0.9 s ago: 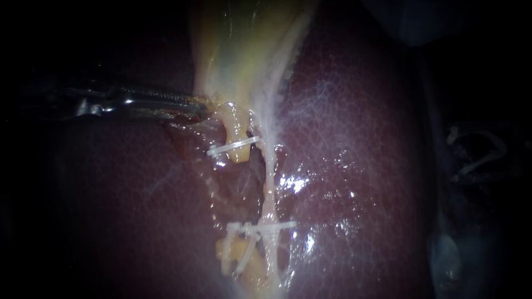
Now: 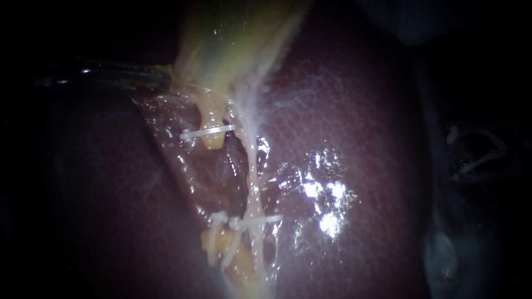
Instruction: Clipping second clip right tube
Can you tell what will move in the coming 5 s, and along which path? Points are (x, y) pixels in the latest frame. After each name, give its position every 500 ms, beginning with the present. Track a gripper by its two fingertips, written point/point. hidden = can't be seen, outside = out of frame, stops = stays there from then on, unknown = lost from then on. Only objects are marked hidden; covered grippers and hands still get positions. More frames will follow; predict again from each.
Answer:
white surgical clip: (479, 153) (443, 159) (406, 165) (353, 185) (315, 193) (293, 199) (274, 206) (256, 214) (251, 209) (249, 205) (249, 203)
thin pale pink tube: (254, 196) (255, 197) (256, 198) (256, 198) (257, 198) (252, 199) (246, 199) (239, 199) (238, 199) (242, 200) (247, 201)
right gripper: (451, 128)/(453, 189) (414, 136)/(413, 195) (376, 144)/(374, 201) (324, 165)/(323, 217) (288, 175)/(285, 220) (267, 184)/(264, 226) (247, 194)/(246, 234) (228, 204)/(228, 241) (220, 202)/(222, 236) (217, 198)/(220, 230) (218, 196)/(220, 226)

